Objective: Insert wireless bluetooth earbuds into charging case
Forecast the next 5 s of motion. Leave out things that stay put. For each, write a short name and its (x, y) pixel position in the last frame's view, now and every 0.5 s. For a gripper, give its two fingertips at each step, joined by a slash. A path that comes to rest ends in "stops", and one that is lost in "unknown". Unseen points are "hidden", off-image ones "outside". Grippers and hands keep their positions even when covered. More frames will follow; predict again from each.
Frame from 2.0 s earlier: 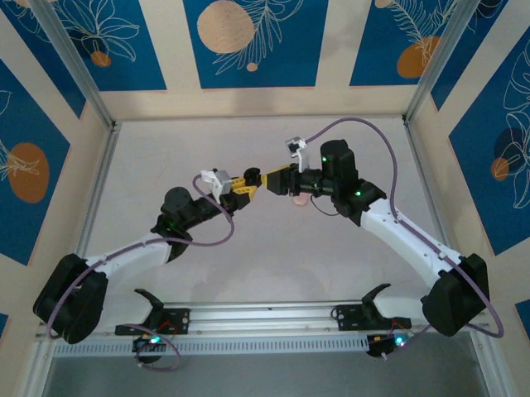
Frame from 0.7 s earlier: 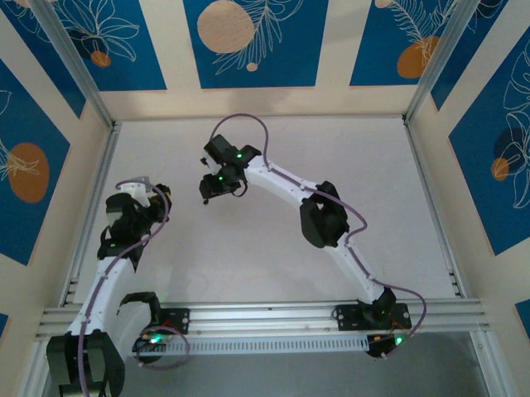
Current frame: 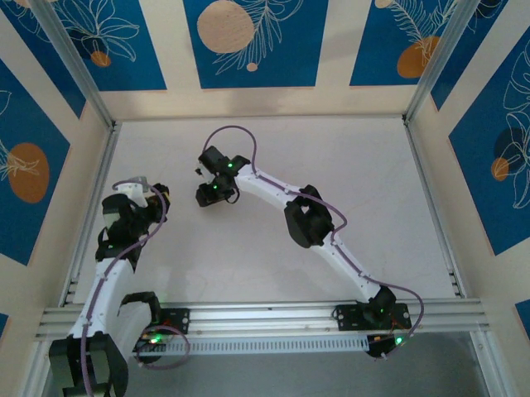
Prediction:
black round charging case: (162, 191) (163, 191) (164, 194) (171, 194) (174, 193) (171, 189) (171, 190) stops
robot's left gripper: (161, 195)/(163, 194) (161, 195)/(164, 195) (162, 198)/(165, 197) (168, 197)/(171, 197) (173, 197)/(176, 197) (171, 193)/(174, 192) (171, 194)/(174, 193) (171, 195)/(174, 194) (171, 195)/(174, 195) (171, 196)/(174, 195) (175, 195)/(178, 195)
robot's right gripper: (205, 198)/(216, 195) (206, 197)/(213, 194) (217, 202)/(223, 199) (258, 221)/(264, 219) (252, 205)/(262, 202) (216, 189)/(226, 185) (207, 197)/(216, 193) (207, 198)/(214, 194) (210, 197)/(214, 194) (218, 192)/(221, 190) (259, 208)/(262, 207)

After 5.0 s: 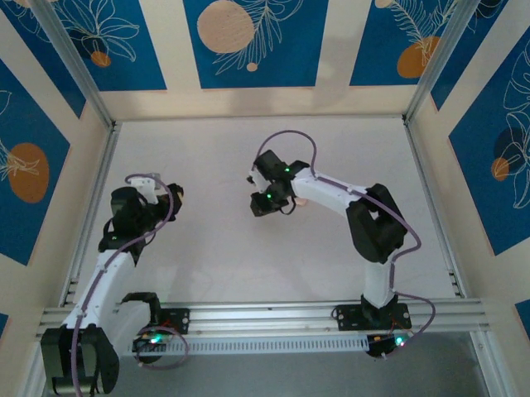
black round charging case: (176, 191) (181, 191) (185, 191) (186, 192) (186, 192) (186, 192) (186, 192) (186, 192) (186, 192) (186, 192) (191, 192)
robot's left gripper: (176, 195)/(178, 194) (183, 196)/(186, 196) stops
robot's right gripper: (260, 208)/(263, 207) (271, 231)/(274, 229) (273, 239)/(277, 233) (268, 216)/(278, 213) (267, 229)/(276, 229) (264, 235)/(272, 235) (264, 243)/(271, 242) (271, 238)/(282, 238) (273, 244)/(284, 244) (271, 240)/(282, 240) (272, 235)/(284, 235)

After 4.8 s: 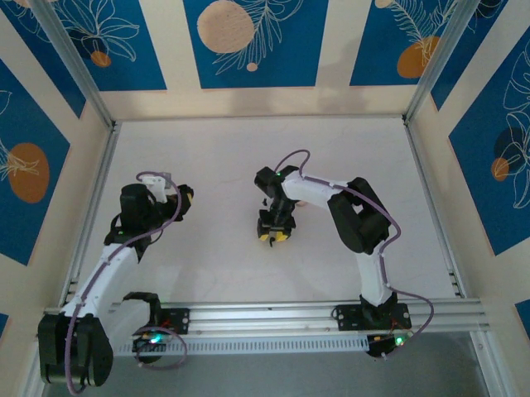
black round charging case: (186, 192) (197, 193) (211, 197) (217, 198) (217, 198) (217, 199) (219, 200) (239, 210) (255, 218) (260, 213) (258, 208)
black wireless earbud: (272, 241) (272, 241) (272, 241) (272, 241) (272, 241) (272, 242) (272, 243) (274, 224) (274, 208) hidden hidden
robot's left gripper: (186, 196)/(189, 196) (198, 196)/(201, 196) (215, 202)/(217, 203) (216, 201)/(218, 203) (216, 201)/(218, 203) (217, 203)/(219, 204) (217, 204)/(220, 205) (236, 215)/(238, 217) (254, 221)/(256, 223) (259, 215)/(261, 218) (258, 211)/(260, 214)
robot's right gripper: (269, 236)/(281, 236) (276, 227)/(288, 228) (277, 228)/(290, 229) (276, 233)/(287, 234) (273, 236)/(282, 236) (274, 237)/(281, 237) (276, 237)/(280, 237) (280, 217)/(284, 218) (281, 199)/(285, 200) (273, 196)/(277, 197) (271, 199)/(274, 200)

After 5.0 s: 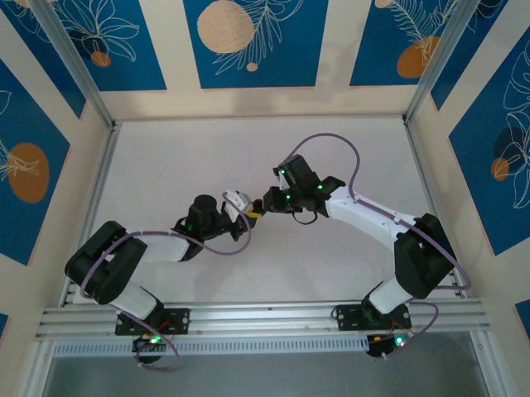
black round charging case: (258, 208) (258, 208) (258, 207) (258, 205) (257, 202) (257, 200) (256, 198) stops
robot's left gripper: (258, 211)/(260, 214) (258, 211)/(260, 213) (258, 210)/(260, 212) (257, 208)/(259, 210) (257, 206)/(259, 208) (256, 203)/(258, 205) stops
robot's right gripper: (271, 199)/(274, 200) (270, 196)/(273, 196) (268, 193)/(271, 193) (267, 191)/(271, 191) (267, 191)/(270, 191) (265, 190)/(269, 190) (260, 192)/(270, 191) (263, 183)/(275, 182) (269, 187)/(274, 187) (268, 191)/(271, 192) (265, 191)/(268, 191)

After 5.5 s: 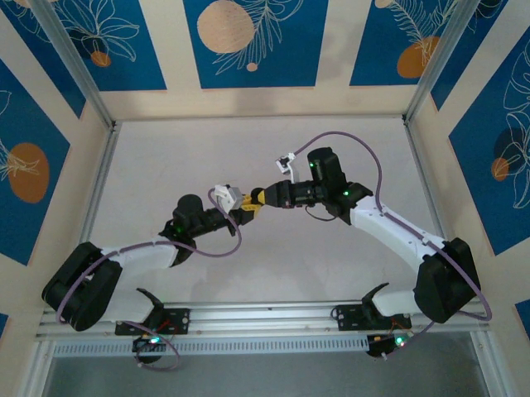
robot's right gripper: (261, 193)/(263, 193) (264, 189)/(268, 189) (267, 194)/(272, 195) (262, 196)/(265, 196) (259, 193)/(262, 194) (264, 191)/(268, 191) (263, 190)/(264, 190) (257, 191)/(259, 191) (274, 174)/(282, 173) (265, 183)/(271, 183) (266, 187)/(271, 185)

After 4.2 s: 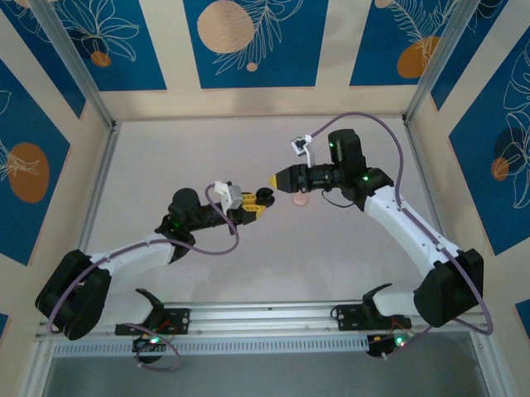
black round charging case: (265, 198) (265, 198) (266, 198) (276, 189) (282, 192) (280, 197) (277, 200) stops
robot's left gripper: (263, 201)/(264, 205) (264, 201)/(265, 205) (264, 198)/(265, 202) (275, 191)/(277, 191) (280, 197)/(283, 196) (279, 198)/(282, 196) (272, 203)/(280, 199) (238, 182)/(262, 179) (158, 180)/(190, 182) (157, 197)/(186, 198) (149, 188)/(178, 186)
robot's right gripper: (272, 176)/(280, 175) (262, 186)/(267, 185) (276, 184)/(281, 183) (314, 180)/(322, 186) (311, 183)/(319, 189) (311, 182)/(318, 188) (311, 183)/(318, 189) (319, 175)/(340, 187) (347, 178)/(370, 186) (350, 175)/(375, 181) (338, 184)/(364, 186)

